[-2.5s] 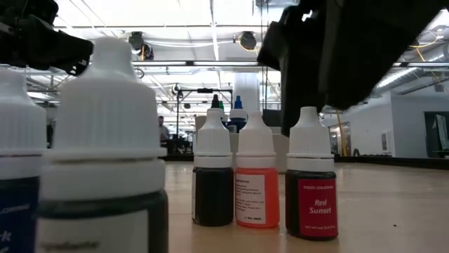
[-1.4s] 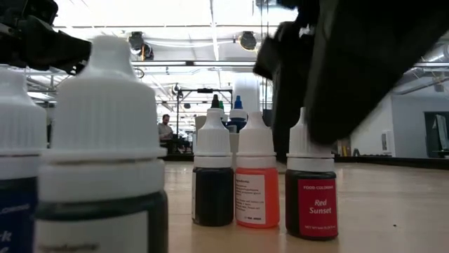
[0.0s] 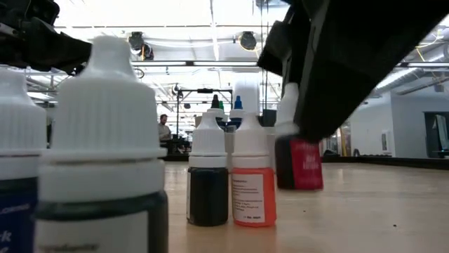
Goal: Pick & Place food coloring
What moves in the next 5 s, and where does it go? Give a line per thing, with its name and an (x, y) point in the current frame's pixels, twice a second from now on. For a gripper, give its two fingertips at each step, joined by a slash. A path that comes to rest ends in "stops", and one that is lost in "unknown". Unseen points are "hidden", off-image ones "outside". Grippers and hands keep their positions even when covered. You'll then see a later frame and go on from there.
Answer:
Red Sunset food coloring bottle: (297, 138) (305, 79) (301, 15) (312, 2) (332, 15) (347, 71) (306, 85) (287, 92) hidden hidden hidden
robot's left gripper: (97, 49)/(94, 48) (97, 49)/(94, 48) (97, 52)/(94, 50) (97, 53)/(94, 51) (97, 53)/(94, 51) (99, 54)/(96, 53) (99, 56)/(96, 54) (100, 59)/(98, 57) stops
robot's right gripper: (287, 122)/(281, 126) (304, 59)/(299, 65) (296, 11)/(292, 16) outside (333, 12)/(332, 15) (343, 70)/(343, 72) (306, 84)/(306, 86) (288, 89)/(288, 91) (271, 106)/(272, 107) (270, 122)/(271, 122) (268, 132)/(270, 132)

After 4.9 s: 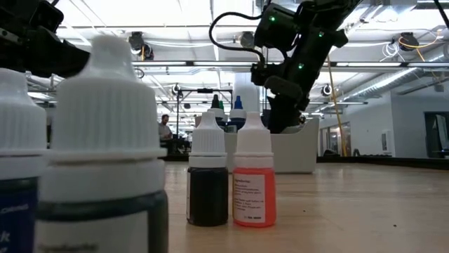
large bottle with blue tip: (238, 131) (243, 131) (246, 131) stops
robot's right gripper: (269, 131)/(270, 131) (270, 137)/(271, 137) (273, 142)/(274, 142) (274, 143)/(274, 142) (274, 143)/(275, 143) (276, 144)/(276, 143) (275, 144)/(275, 143) (271, 142)/(271, 141) (268, 139)/(267, 139) (267, 130)/(265, 129) (264, 155)/(261, 153)

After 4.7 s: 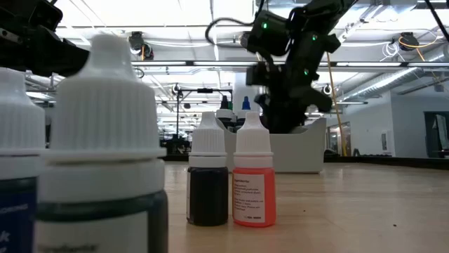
large bottle with blue tip: (246, 131) (248, 131) (250, 132) hidden hidden (250, 134) (240, 126) (235, 125) (232, 126) stops
robot's right gripper: (270, 142)/(267, 141) (263, 153)/(261, 152) (277, 156)/(275, 155) (285, 156)/(281, 155) (268, 136)/(264, 134) (262, 119)/(258, 118) (255, 112)/(251, 112) (245, 106)/(241, 107) (256, 67)/(253, 69) (268, 76)/(267, 76) (289, 106)/(289, 106)

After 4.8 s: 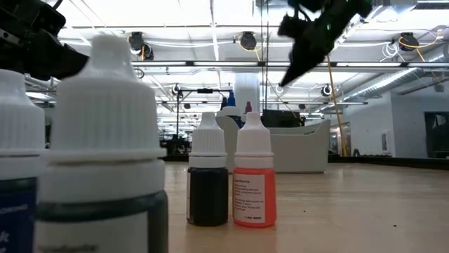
large bottle with blue tip: (230, 126) (230, 126) (222, 127) stops
robot's left gripper: (100, 65)/(97, 63) (102, 65)/(100, 64) (102, 67)/(100, 65) (102, 67)/(100, 65) (102, 67)/(100, 65) (102, 68)/(99, 67) (102, 68)/(99, 67) (104, 41)/(101, 39) outside (83, 10)/outside outside
robot's right gripper: (284, 83)/(284, 83) (288, 123)/(288, 123) (288, 129)/(288, 129) (290, 65)/(290, 65) (323, 18)/(323, 18) (348, 25)/(348, 25) (348, 42)/(348, 42) (347, 51)/(347, 51) (347, 51)/(347, 51) (347, 54)/(347, 54) (347, 57)/(347, 57)

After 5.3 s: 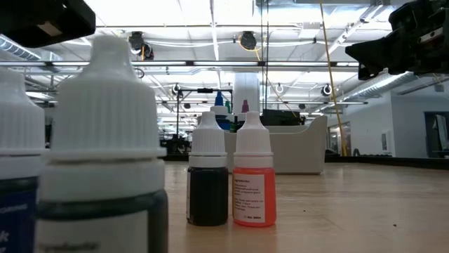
green-labeled food coloring bottle: hidden hidden hidden hidden (13, 10) hidden (127, 24) (173, 33) (214, 52) (248, 89) (281, 125)
robot's left gripper: outside outside outside outside (23, 11)/outside outside (131, 20)/(125, 15) (156, 52)/(153, 47) (232, 38)/(233, 34) (282, 74)/(284, 72) (285, 123)/(286, 123)

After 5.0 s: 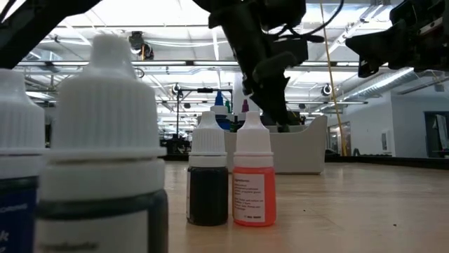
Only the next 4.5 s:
green-labeled food coloring bottle: (281, 125) hidden hidden (289, 130) hidden hidden hidden hidden hidden hidden
robot's left gripper: (285, 123)/(286, 123) (283, 130)/(284, 131) (281, 138)/(283, 139) (287, 136)/(289, 137) (284, 131)/(286, 131) (288, 129)/(289, 129) (287, 150)/(288, 151) (292, 137)/(298, 140) (253, 16)/(254, 8) outside

